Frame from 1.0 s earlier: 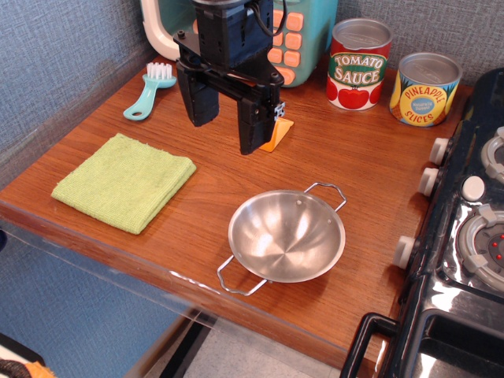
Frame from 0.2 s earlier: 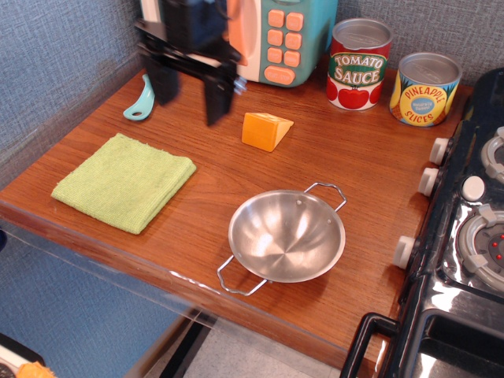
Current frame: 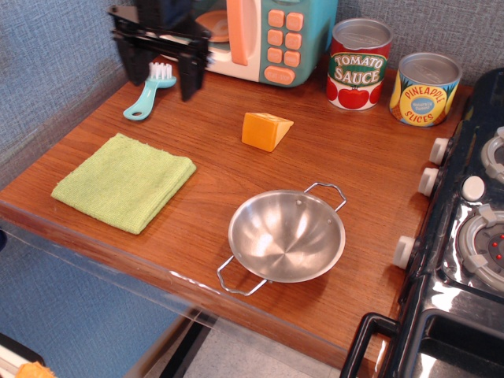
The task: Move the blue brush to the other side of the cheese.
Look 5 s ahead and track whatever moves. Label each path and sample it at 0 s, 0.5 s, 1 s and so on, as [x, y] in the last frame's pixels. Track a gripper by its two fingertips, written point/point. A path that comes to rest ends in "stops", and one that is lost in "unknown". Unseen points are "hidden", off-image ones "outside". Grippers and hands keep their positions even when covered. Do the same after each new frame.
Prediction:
blue brush with white bristles: [150, 91] [152, 91] [160, 90] [169, 85] [174, 89] [212, 40] [307, 72] [328, 115] [350, 158] stops
black robot gripper: [137, 83]/[188, 99] [115, 79]/[162, 85] [146, 95]/[191, 101] [158, 90]/[192, 97] [161, 99]/[184, 104] [198, 48]/[225, 53] [296, 80]/[322, 89] [308, 116]/[345, 128] [320, 153]/[367, 168] [301, 95]/[358, 109] [251, 91]/[310, 106]

